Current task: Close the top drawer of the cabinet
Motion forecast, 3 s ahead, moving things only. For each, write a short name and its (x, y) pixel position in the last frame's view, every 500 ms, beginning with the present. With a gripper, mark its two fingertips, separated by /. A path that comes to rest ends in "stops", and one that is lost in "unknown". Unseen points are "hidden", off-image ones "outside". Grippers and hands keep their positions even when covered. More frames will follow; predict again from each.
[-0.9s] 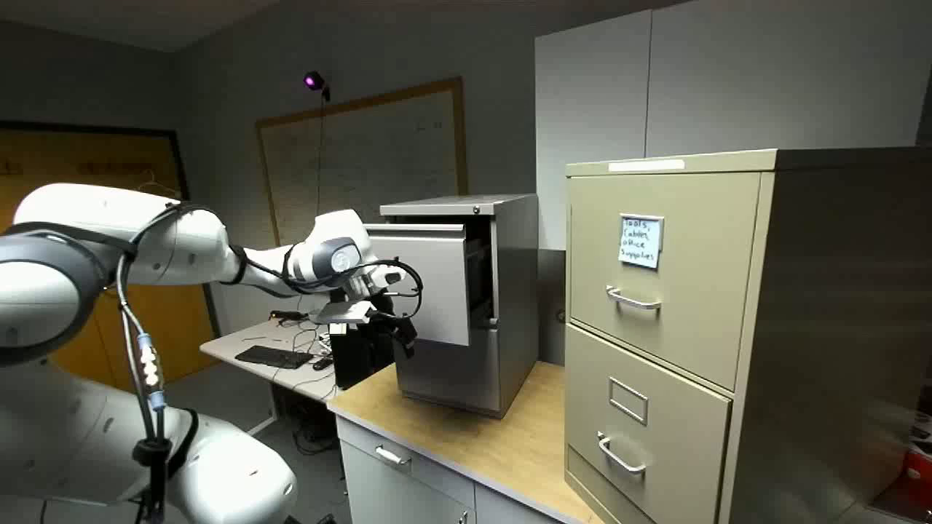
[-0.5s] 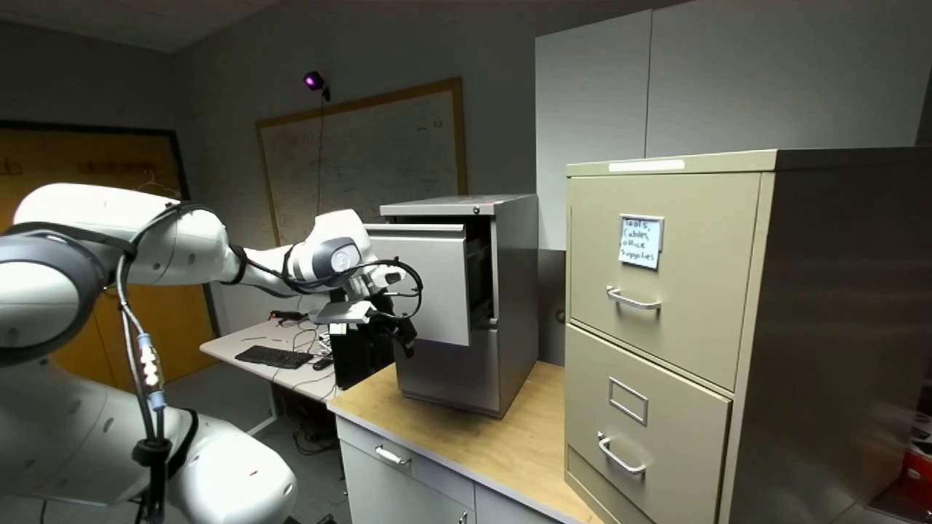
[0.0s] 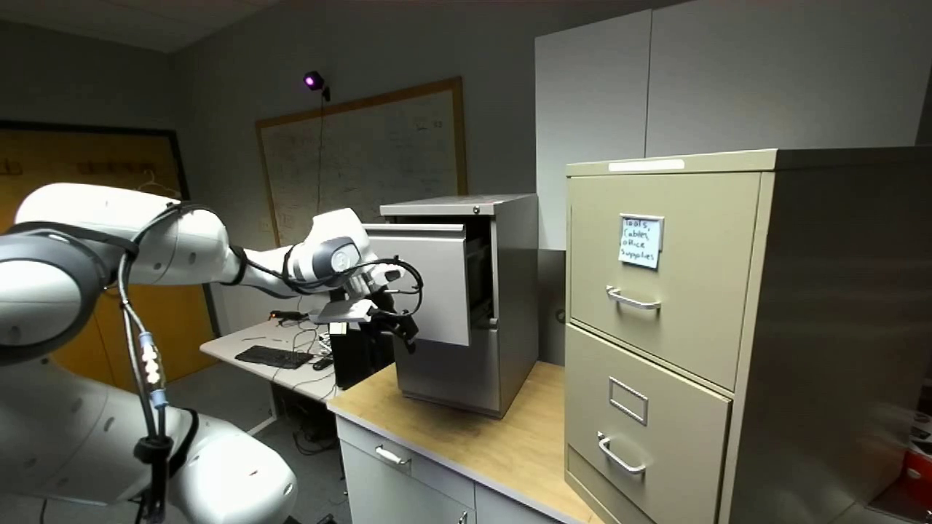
grey metal cabinet drawer: (414, 282) (414, 282) (414, 282) (414, 282) (418, 281) (428, 275) (434, 271)
gripper: (413, 350)/(386, 349) (412, 319)/(388, 322) (382, 275)/(373, 277) (356, 245)/(356, 245) (364, 233)/(363, 233) (385, 232)/(385, 232) (397, 229)/(396, 229)

